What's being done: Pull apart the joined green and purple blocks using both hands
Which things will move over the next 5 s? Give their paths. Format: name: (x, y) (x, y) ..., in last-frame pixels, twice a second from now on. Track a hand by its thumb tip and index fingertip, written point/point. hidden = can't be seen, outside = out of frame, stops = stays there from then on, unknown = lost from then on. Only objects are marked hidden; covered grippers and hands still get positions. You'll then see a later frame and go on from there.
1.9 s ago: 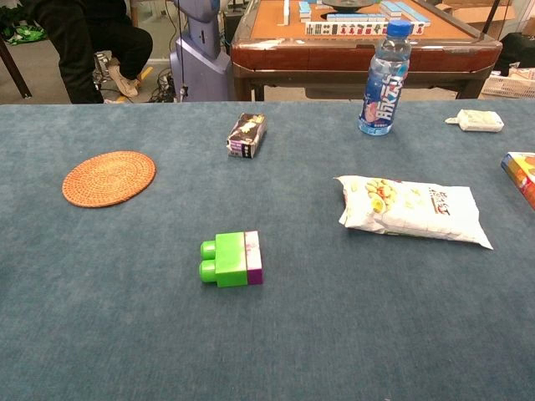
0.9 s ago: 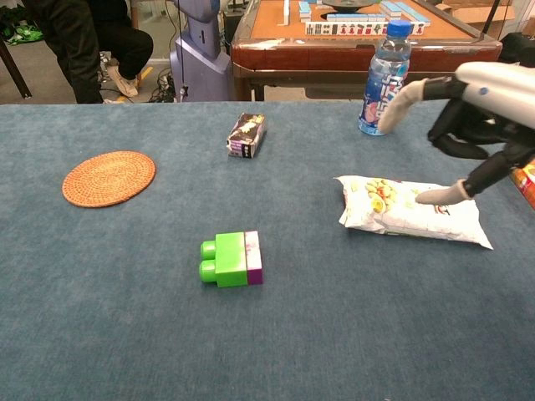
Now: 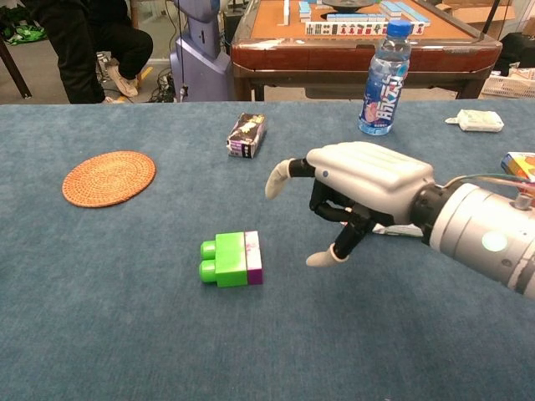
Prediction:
green toy block: (225, 260) (225, 260) (222, 257) (221, 254) (221, 249) stops
purple toy block: (250, 258) (250, 258) (248, 258) (245, 254) (243, 243) (242, 238) stops
right robot hand: (308, 262)/(269, 197) (276, 277)/(239, 215) (260, 278)/(225, 217) (251, 273)/(219, 214) (251, 252)/(223, 196) (268, 229)/(237, 178) (274, 226)/(237, 176) (266, 240)/(228, 192) (263, 247)/(227, 201) (260, 252)/(224, 206) (260, 254)/(226, 211)

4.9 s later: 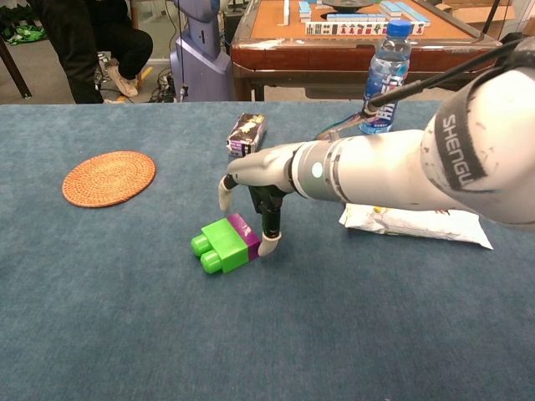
green toy block: (221, 246) (221, 247) (220, 249) (223, 239) (230, 190) (236, 147) (234, 131) (227, 135) (227, 141) (225, 141) (221, 141)
purple toy block: (242, 238) (242, 240) (242, 241) (246, 231) (255, 185) (262, 144) (260, 129) (253, 133) (252, 138) (250, 138) (246, 138)
left robot hand: outside outside outside outside outside (92, 170)/(122, 79) (162, 153)/(193, 62) (194, 167)/(227, 91) (204, 172)/(231, 107) (226, 164)/(225, 113) (235, 160)/(217, 117)
right robot hand: (261, 254)/(225, 209) (259, 255)/(232, 217) (258, 256)/(232, 218) (262, 246)/(236, 208) (269, 202)/(246, 160) (276, 160)/(255, 117) (273, 145)/(254, 103) (266, 148)/(248, 107) (265, 153)/(247, 113) (262, 153)/(244, 112) (258, 153)/(240, 112)

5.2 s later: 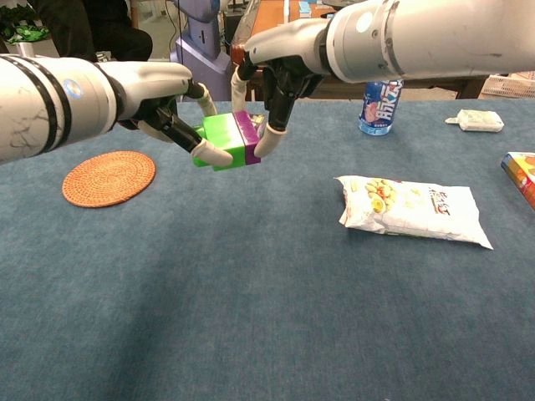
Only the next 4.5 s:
green toy block: (219, 142) (220, 143) (219, 144) (216, 146) (205, 161) (176, 221) (139, 219) (124, 218) stops
purple toy block: (244, 139) (245, 139) (246, 140) (252, 140) (271, 147) (264, 198) (244, 194) (237, 193) stops
left robot hand: (231, 160)/(212, 119) (229, 163)/(205, 122) (226, 164)/(200, 124) (222, 168)/(197, 128) (206, 184)/(190, 141) (194, 200)/(203, 122) (111, 170)/(124, 79) (39, 162)/(57, 74) outside outside
right robot hand: (257, 155)/(239, 113) (258, 155)/(240, 113) (259, 155)/(241, 114) (264, 156)/(247, 114) (288, 163)/(268, 122) (288, 174)/(252, 109) (361, 146)/(321, 83) (410, 124)/(372, 67) outside outside

